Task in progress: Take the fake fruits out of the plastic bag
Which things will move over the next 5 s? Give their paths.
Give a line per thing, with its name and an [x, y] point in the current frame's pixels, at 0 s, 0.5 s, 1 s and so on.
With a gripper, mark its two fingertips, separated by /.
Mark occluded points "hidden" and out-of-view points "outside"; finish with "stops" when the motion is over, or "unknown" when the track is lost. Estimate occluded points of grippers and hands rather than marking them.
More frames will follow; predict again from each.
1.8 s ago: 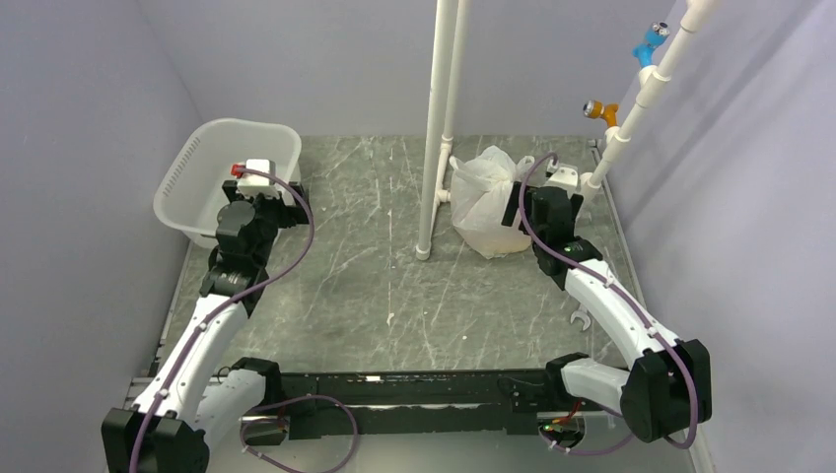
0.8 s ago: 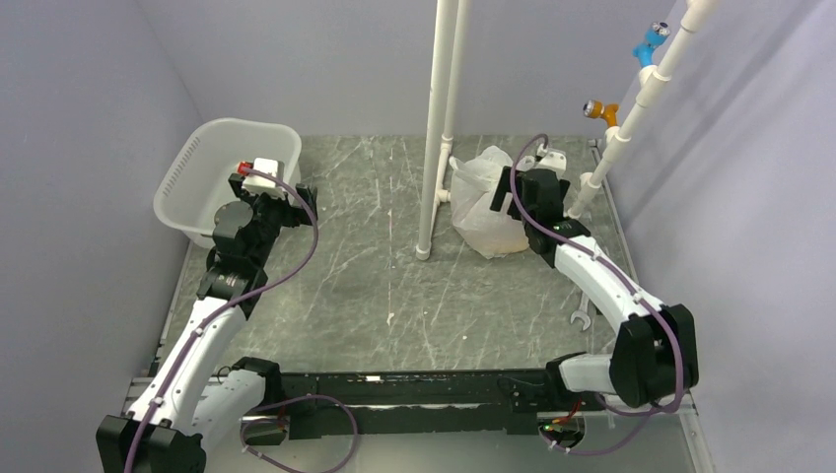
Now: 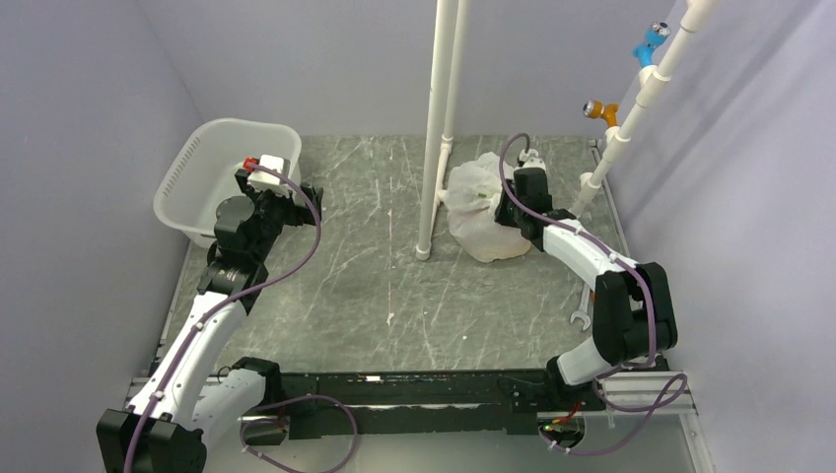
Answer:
white plastic bag with fruit print: [490, 209] [479, 236] [451, 293] [416, 306] [381, 318] [382, 316] [388, 312] [415, 289] [412, 289] [404, 293] [401, 294]
robot's left gripper: [281, 180]/[321, 189] [281, 181]/[321, 190] [307, 185]/[345, 200] [309, 221]/[345, 235] [312, 287]/[341, 293] [339, 311]/[368, 316] [367, 310]/[367, 310] [359, 266]/[359, 266] [349, 271]/[349, 271] [347, 257]/[373, 286] [382, 249]/[401, 283]
robot's right gripper: [497, 213]/[502, 213] [477, 256]/[477, 256] [441, 319]/[441, 319] [372, 337]/[377, 333] [351, 338]/[364, 319] [395, 294]/[415, 274] [403, 296]/[418, 290] [477, 272]/[477, 272] [461, 267]/[487, 261] [431, 284]/[456, 274] [431, 280]/[456, 271]

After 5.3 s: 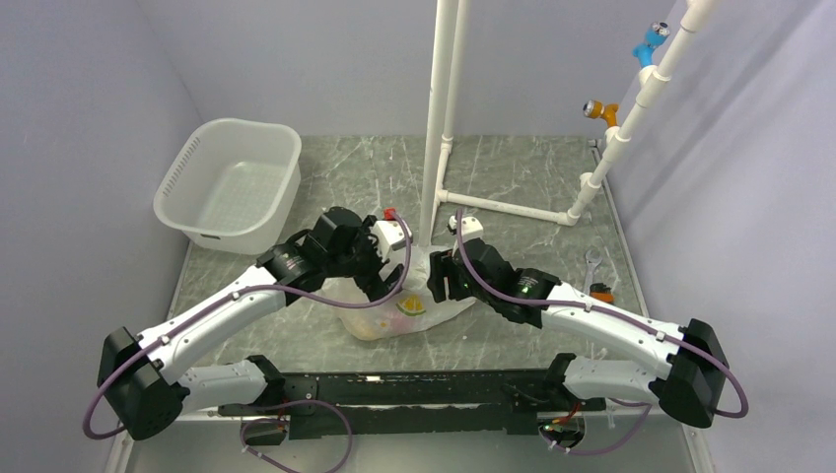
white plastic bag with fruit print: [401, 294] [401, 294] [400, 291] [399, 287] [397, 287] [399, 286] [401, 286] [396, 291] [390, 290] stops
robot's left gripper: [383, 256]/[401, 289] [392, 272]/[398, 282] [391, 267]/[391, 267] [368, 249]/[368, 249] [368, 250]/[368, 250] [368, 250]/[368, 250] [364, 244]/[364, 244] [346, 231]/[375, 262] [359, 221]/[384, 247] [331, 222]/[331, 222] [328, 224]/[328, 224]
robot's right gripper: [429, 282]/[454, 274] [422, 282]/[452, 273] [440, 270]/[443, 270] [479, 264]/[489, 264] [431, 267]/[462, 243] [401, 271]/[431, 248] [484, 236]/[484, 236] [456, 269]/[456, 269] [449, 273]/[449, 273] [464, 286]/[465, 286] [454, 274]/[485, 268]

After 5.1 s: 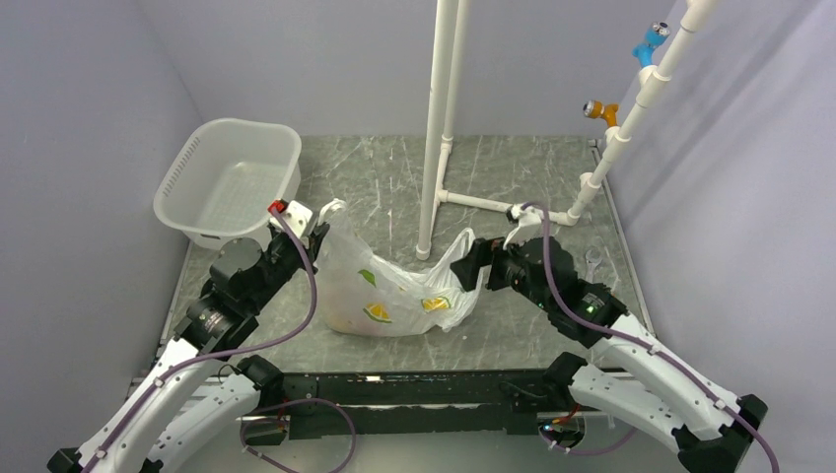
robot's left gripper: [328, 224]/[328, 224] [325, 223]/[325, 223] [318, 225]/[318, 225] [314, 227]/[314, 227] [291, 220]/[332, 240] [288, 277]/[323, 280] [276, 306]/[306, 300] [315, 306]/[342, 301] [342, 294]/[360, 285] [345, 291]/[345, 291] [338, 313]/[338, 313]
robot's right gripper: [453, 264]/[486, 255] [372, 278]/[398, 257] [347, 253]/[368, 238] [339, 265]/[344, 259] [347, 305]/[353, 297] [359, 305]/[374, 285] [365, 288]/[380, 266] [371, 315]/[388, 289] [371, 304]/[383, 289] [369, 310]/[384, 290] [358, 291]/[374, 267]

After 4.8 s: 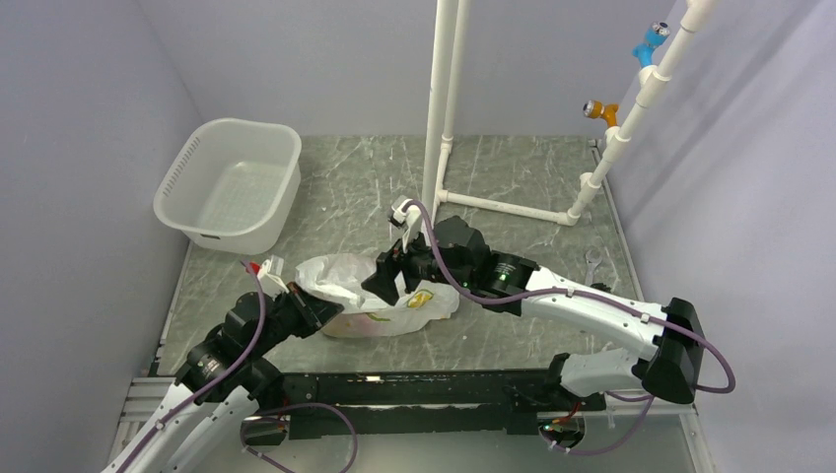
white plastic bag with fruit print: [378, 294] [376, 293] [375, 292] [401, 289] [405, 306] [406, 307] [399, 308] [377, 307] [382, 308] stops
red fake pomegranate: hidden hidden [371, 293] [383, 289] [389, 301] [389, 303] [383, 306] [370, 319] [374, 317] [380, 315] [381, 315]
bunch of small red fake fruits: hidden hidden [370, 280] [397, 276] [397, 281] [396, 281] [385, 285] hidden hidden hidden hidden
robot's left gripper: [341, 306]/[341, 306] [336, 314]/[336, 314] [333, 315]/[333, 315] [319, 301]/[319, 301] [319, 313]/[333, 311] [309, 279]/[343, 287] [333, 281]/[346, 282] [312, 277]/[312, 277] [301, 297]/[316, 291] [307, 302]/[336, 299] [348, 322]/[363, 329]
robot's right gripper: [362, 285]/[382, 259] [355, 307]/[366, 285] [358, 276]/[358, 276] [419, 222]/[419, 222] [396, 251]/[427, 228] [406, 267]/[418, 251] [384, 303]/[394, 292] [373, 348]/[378, 341] [380, 343]/[397, 327] [395, 333]/[417, 317] [400, 325]/[415, 316]

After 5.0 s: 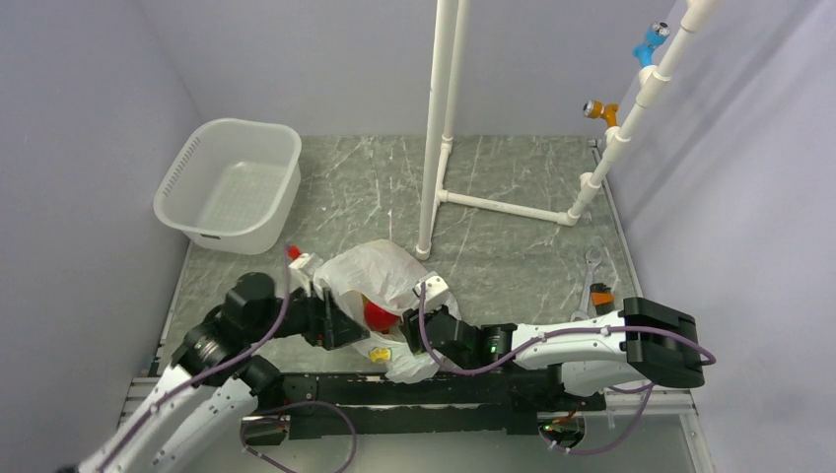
white plastic bag with fruit print: [387, 308] [388, 308] [391, 310] [389, 310] [392, 310] [398, 310] [395, 312] [396, 315] [395, 313] [399, 310] [402, 315]
yellow fake fruit: hidden hidden hidden hidden hidden hidden [371, 294] [372, 284] [372, 288] [382, 275] hidden
bunch of small red fake fruits: hidden hidden hidden hidden hidden hidden hidden hidden [402, 316] [398, 291] [406, 311]
robot's left gripper: [353, 324]/[369, 331] [367, 311]/[390, 319] [354, 341]/[378, 342] [359, 341]/[385, 342] [362, 320]/[394, 321] [349, 281]/[380, 273] [346, 264]/[376, 262] [334, 283]/[364, 284] [348, 298]/[367, 306] [388, 322]/[408, 335] [381, 305]/[399, 312]
robot's right gripper: [400, 325]/[415, 316] [407, 319]/[418, 313] [430, 324]/[452, 316] [407, 327]/[438, 303] [407, 363]/[419, 348] [406, 369]/[416, 359] [400, 364]/[424, 340] [394, 322]/[420, 297] [415, 302]/[415, 302] [418, 287]/[418, 287] [421, 306]/[421, 306]

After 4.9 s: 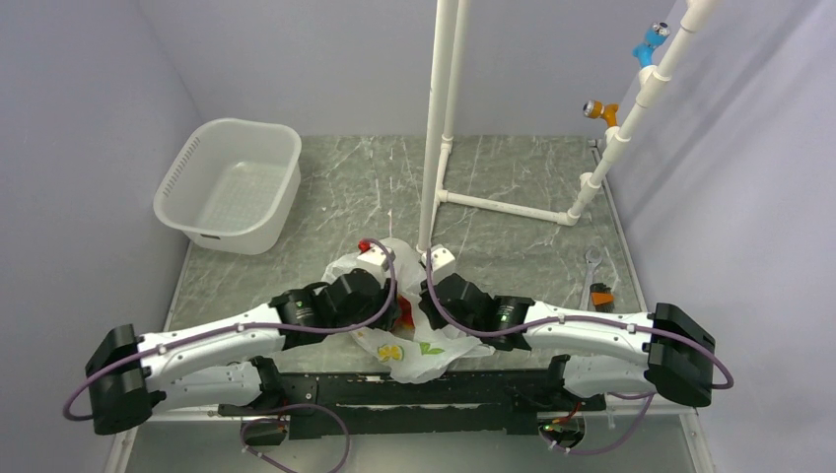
red fake pomegranate: [395, 308] [395, 310] [396, 311] [393, 309] [379, 297] [322, 218] [266, 203] [231, 208] [226, 214] [228, 214] [231, 219]
yellow fake fruit: hidden hidden hidden hidden hidden [378, 299] [378, 299] [378, 299] [376, 294] [374, 282] [375, 277]
robot's left gripper: [383, 304]/[400, 311] [371, 300]/[399, 309] [372, 301]/[403, 314] [375, 302]/[401, 311] [369, 294]/[390, 304] [304, 215]/[334, 217] [238, 207]/[268, 201] [207, 211]/[237, 200] [209, 215]/[235, 203] [212, 207]/[237, 196] [220, 223]/[244, 212]

